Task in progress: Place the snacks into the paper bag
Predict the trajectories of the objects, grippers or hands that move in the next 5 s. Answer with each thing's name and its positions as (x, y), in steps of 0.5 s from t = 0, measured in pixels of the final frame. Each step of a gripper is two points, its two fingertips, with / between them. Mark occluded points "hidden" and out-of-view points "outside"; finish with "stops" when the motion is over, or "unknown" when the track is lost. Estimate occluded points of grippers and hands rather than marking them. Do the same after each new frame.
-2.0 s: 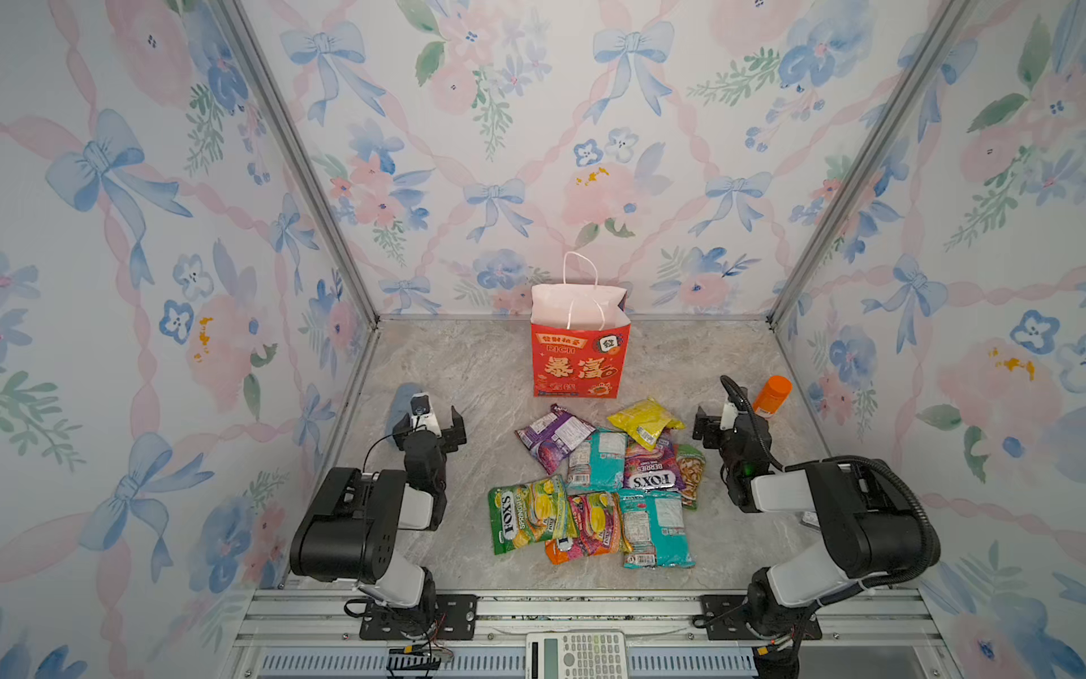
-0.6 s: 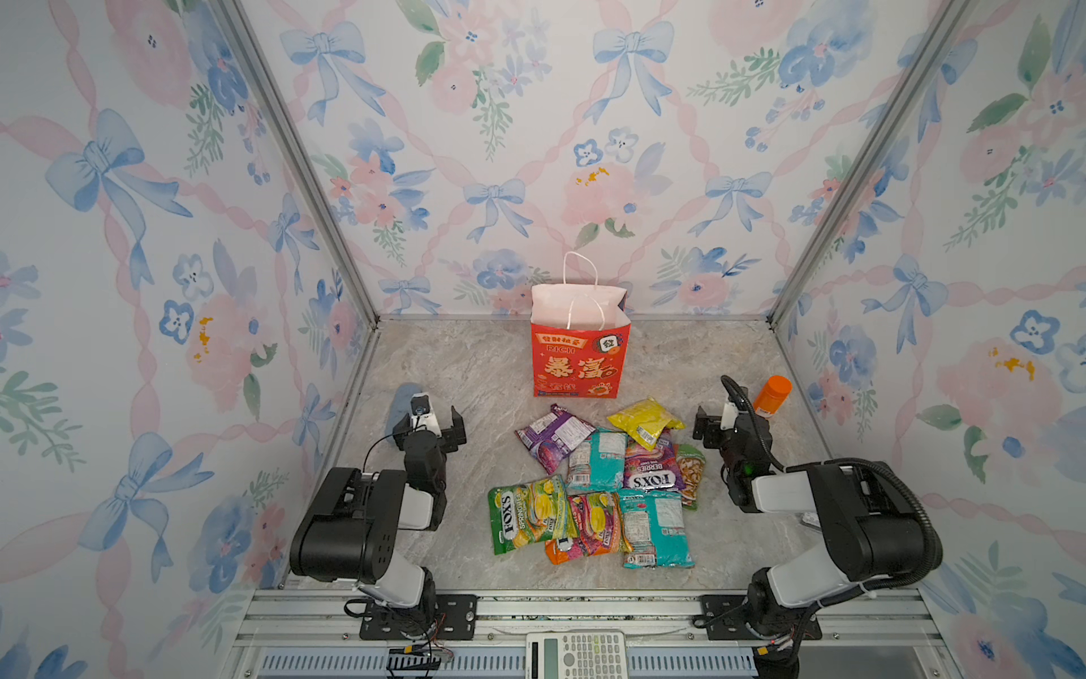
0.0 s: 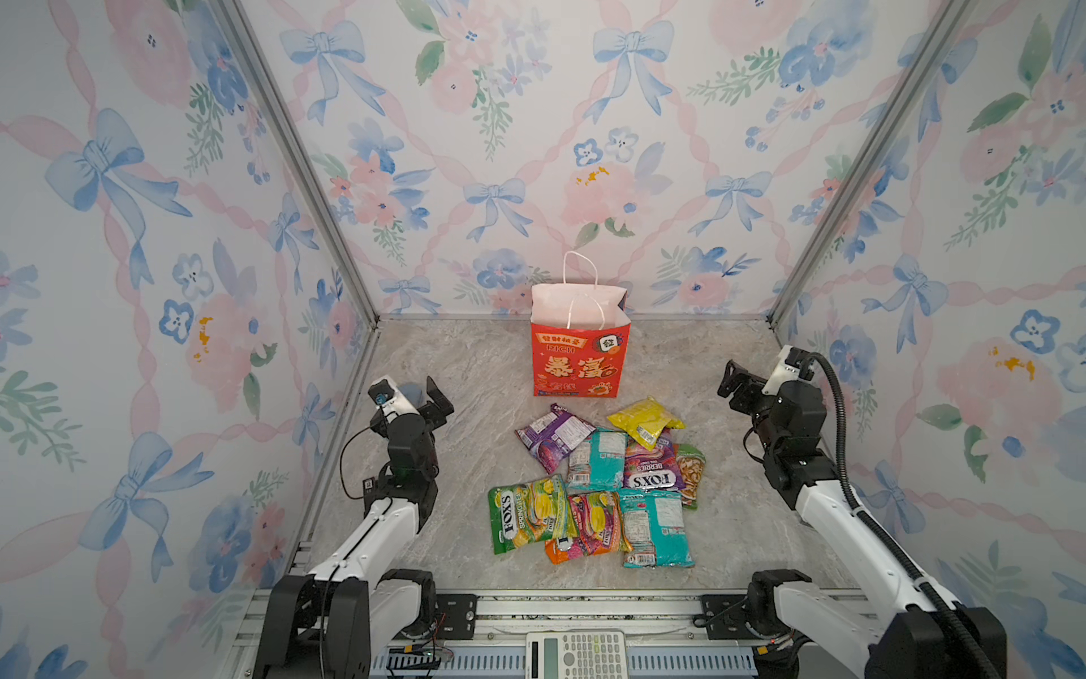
red paper bag: (580, 341) (580, 341) (580, 341) (580, 341) (580, 341) (580, 341) (569, 344) (545, 349) (510, 358) (492, 379) (492, 379)
robot's left gripper: (390, 400)/(430, 379) (423, 312)/(455, 303) (480, 306)/(505, 302) (513, 302)/(539, 302) (523, 302)/(536, 302) (523, 302)/(540, 303) (529, 306)/(529, 306) (488, 323)/(489, 323) (457, 331)/(458, 331) (434, 368)/(447, 366) (412, 336)/(454, 332)
robot's right gripper: (729, 364)/(770, 379) (696, 399)/(738, 410) (674, 412)/(716, 417) (666, 419)/(708, 421) (664, 418)/(705, 420) (664, 418)/(706, 420) (664, 418)/(705, 419) (656, 418)/(697, 419) (652, 417)/(692, 418) (645, 413)/(684, 414) (641, 409)/(680, 410)

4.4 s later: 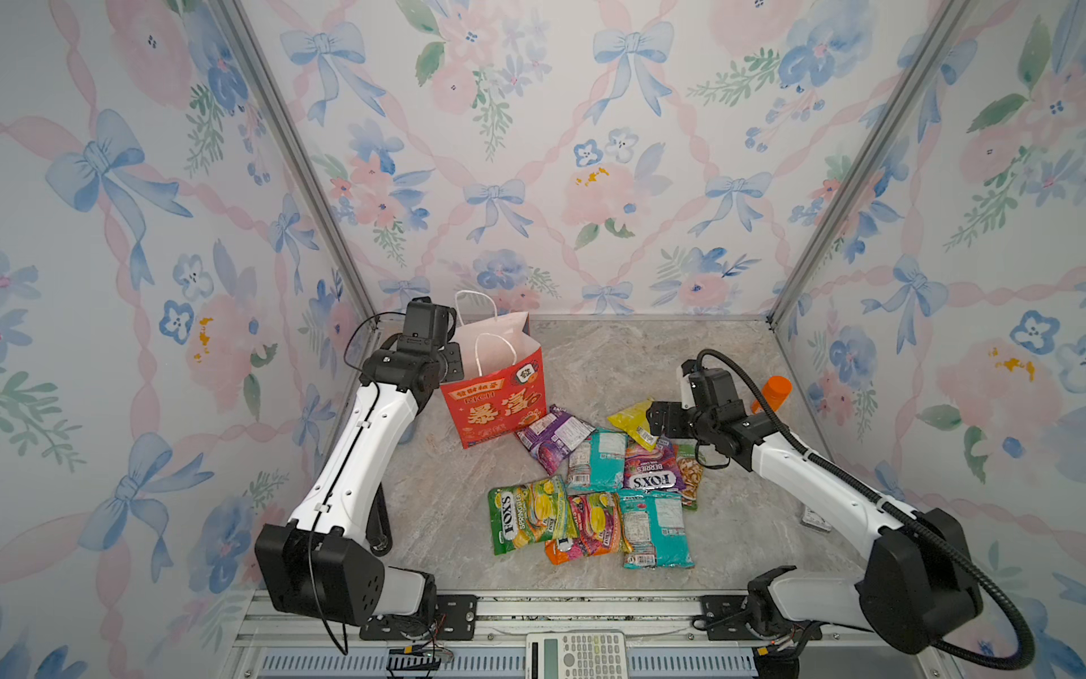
robot's left gripper: (438, 362)/(441, 361) (414, 349)/(456, 344) (420, 326)/(459, 329) (424, 323)/(463, 329) (433, 325)/(468, 332) (445, 332)/(460, 334) (441, 352)/(456, 354) (430, 333)/(466, 336) (442, 333)/(472, 337) (455, 335)/(463, 336) (446, 343)/(476, 346)
robot's right gripper: (647, 414)/(687, 415) (641, 411)/(679, 411) (642, 405)/(681, 404) (639, 405)/(677, 404) (639, 402)/(676, 401) (636, 404)/(673, 404) (629, 409)/(665, 408) (618, 406)/(654, 404) (615, 404)/(651, 402) (610, 404)/(646, 401) (603, 406)/(639, 403)

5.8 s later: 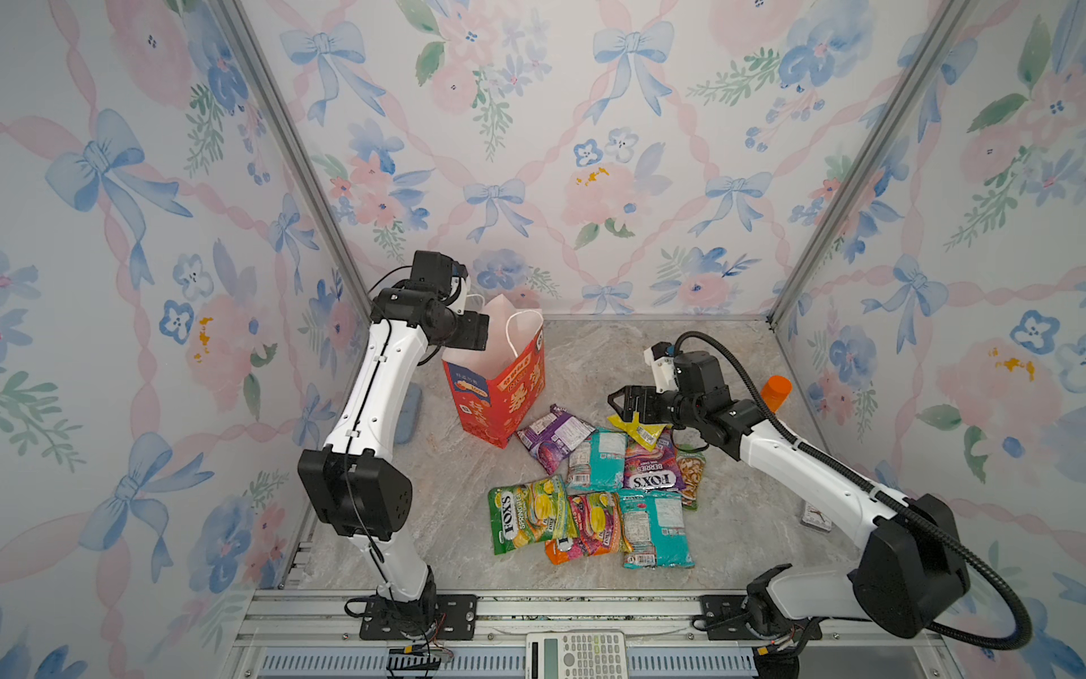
teal snack pouch: (655, 528) (655, 528) (655, 528) (655, 528) (655, 528) (652, 525) (655, 494) (634, 429) (599, 360) (567, 294) (524, 289)
robot's left gripper: (450, 334)/(487, 337) (462, 337)/(482, 339) (474, 343)/(478, 343) (477, 346)/(478, 346) (478, 345)/(479, 345) (480, 345)/(480, 345) stops
robot's right gripper: (610, 399)/(643, 399) (627, 402)/(662, 403) (657, 468)/(687, 475) (661, 513)/(690, 525) (658, 523)/(686, 535) (664, 523)/(670, 525) (670, 489)/(672, 489) (643, 428)/(646, 429) (613, 348)/(615, 347) (580, 280)/(583, 280) (531, 281)/(534, 280)

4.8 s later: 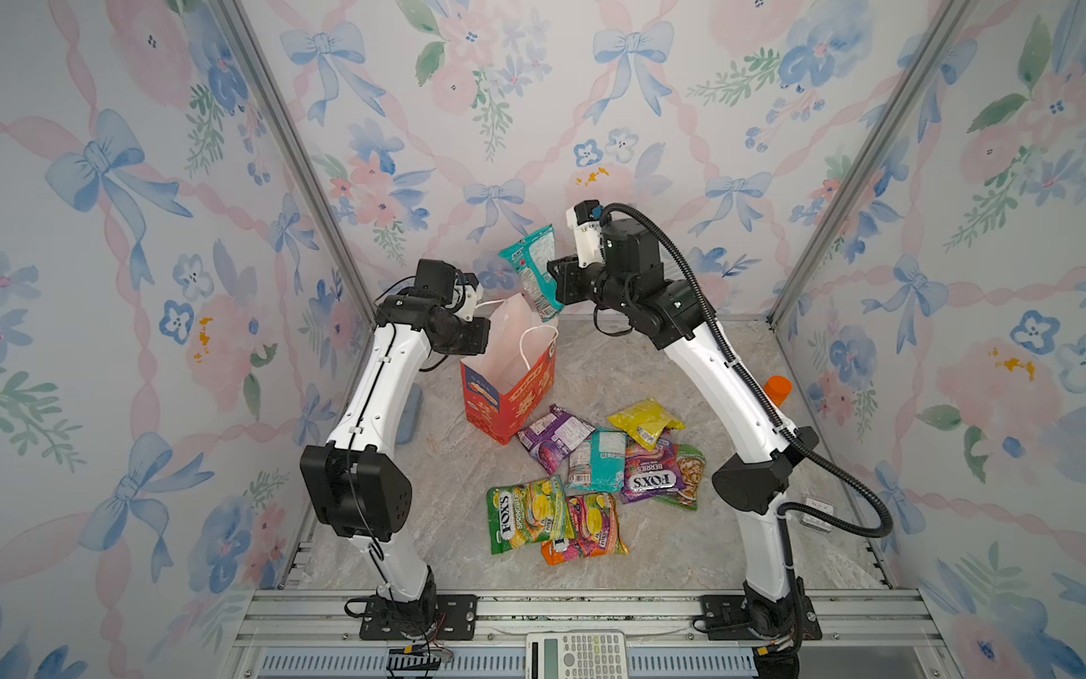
teal snack pouch: (538, 270) (524, 307) (536, 323) (536, 332) (528, 340) (521, 347) (515, 354) (512, 381) stops
robot's right gripper: (549, 266)/(551, 265) (528, 310)/(530, 309) (542, 313)/(545, 313) (551, 323)/(553, 322) (535, 328)/(536, 328) (525, 341)/(526, 341) (518, 344)/(519, 343) (502, 319)/(536, 307) (559, 323)/(598, 309) (614, 429)/(652, 427) (614, 453)/(638, 458)

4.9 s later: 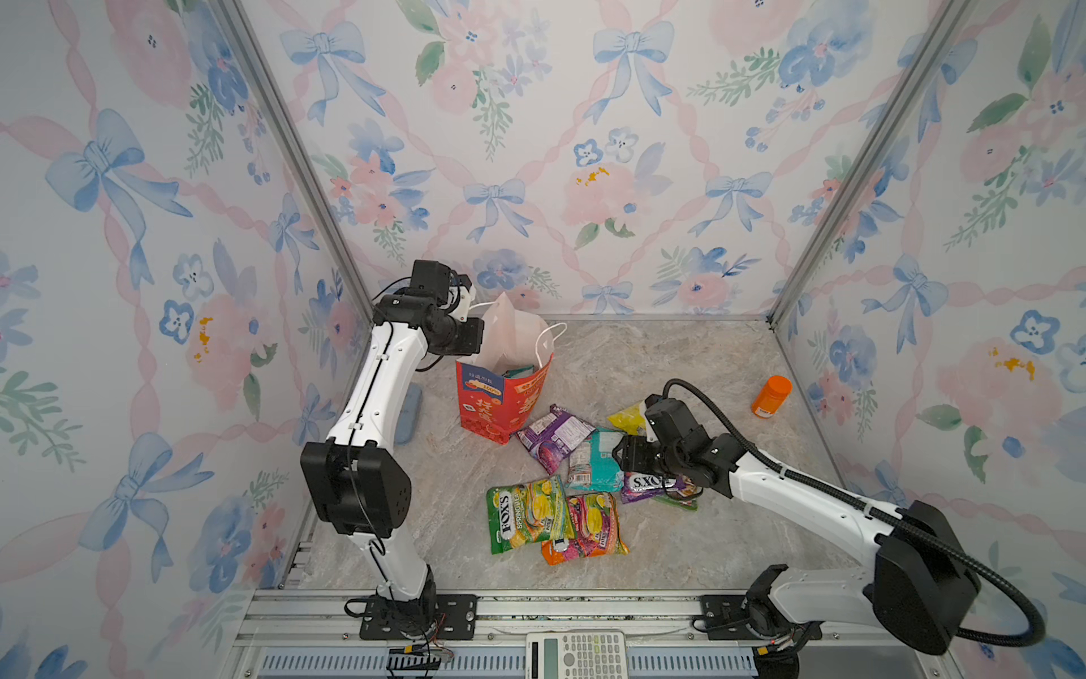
teal snack pouch: (597, 462) (597, 462) (597, 461) (597, 460) (621, 443) (628, 414) (623, 371) (610, 309) (583, 270) (540, 290) (546, 328)
robot's right gripper: (614, 453)/(640, 457) (611, 457)/(631, 462) (606, 458)/(619, 461) (612, 456)/(613, 456) (626, 439)/(627, 439) (634, 418)/(635, 418) (629, 369)/(631, 369) (615, 309)/(616, 309) (598, 269)/(599, 268) (549, 292)/(551, 291) (552, 325)/(553, 325)

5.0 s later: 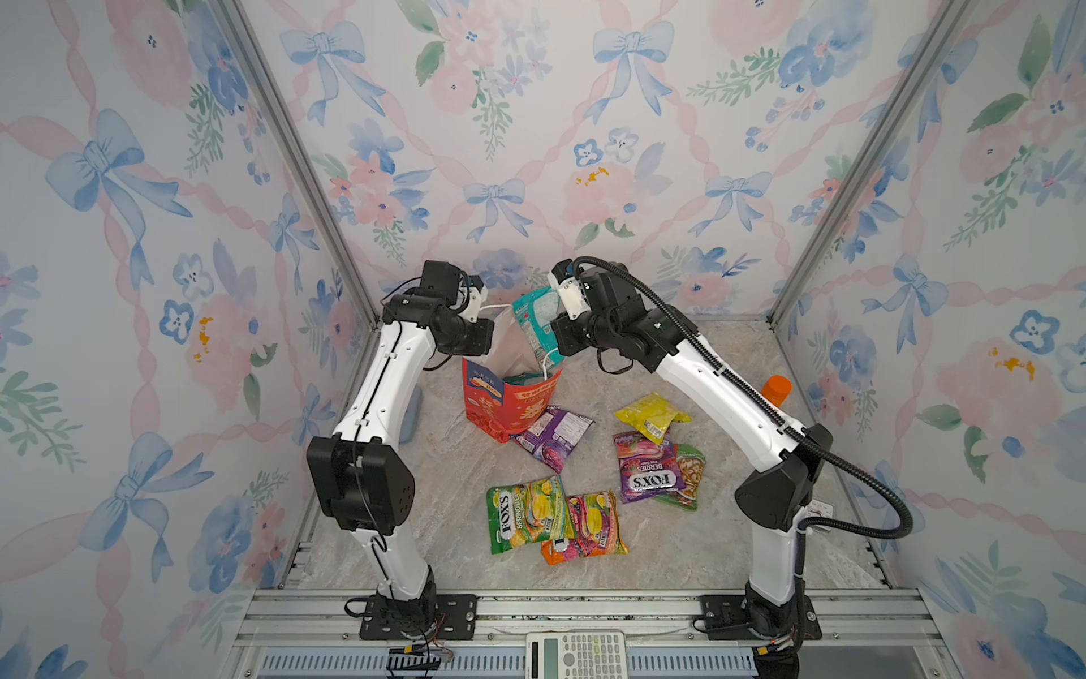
teal snack pouch: (546, 328) (538, 336) (535, 341) (527, 351) (521, 356) (514, 385) stops
robot's right gripper: (552, 325)/(553, 325) (546, 337)/(547, 337) (544, 344)/(545, 343) (529, 352)/(530, 352) (516, 352)/(517, 351) (504, 356)/(527, 340) (527, 317)/(568, 297) (579, 385)/(619, 375) (604, 481)/(642, 482) (605, 532)/(633, 533) (614, 544)/(627, 545)

